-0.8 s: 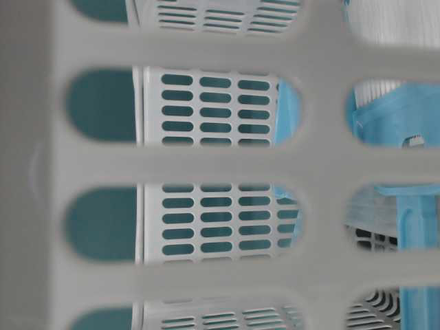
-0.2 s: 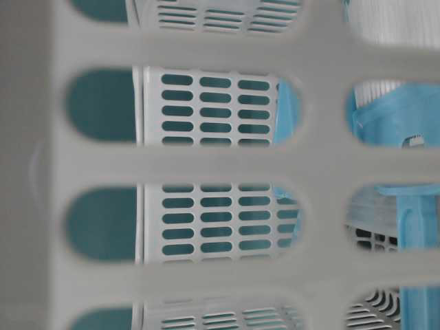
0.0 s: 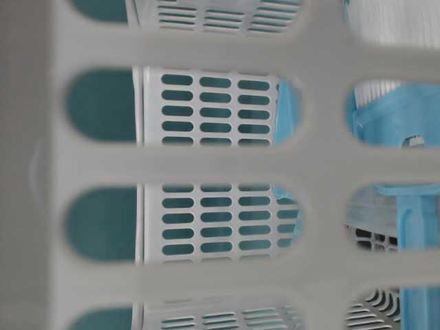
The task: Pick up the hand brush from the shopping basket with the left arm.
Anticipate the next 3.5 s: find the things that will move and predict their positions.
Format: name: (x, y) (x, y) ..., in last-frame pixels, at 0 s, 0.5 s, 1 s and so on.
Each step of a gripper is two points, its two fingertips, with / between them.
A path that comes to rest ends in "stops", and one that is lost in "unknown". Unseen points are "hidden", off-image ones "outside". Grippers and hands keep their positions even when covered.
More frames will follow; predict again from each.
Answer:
blue hand brush with white bristles: (410, 154) (410, 154) (410, 154) (410, 154) (410, 154) (410, 154) (401, 122) (395, 98)
black robot gripper: outside outside (265, 247)/(317, 289) (365, 246)/(435, 290) outside outside outside (378, 263)/(437, 285)

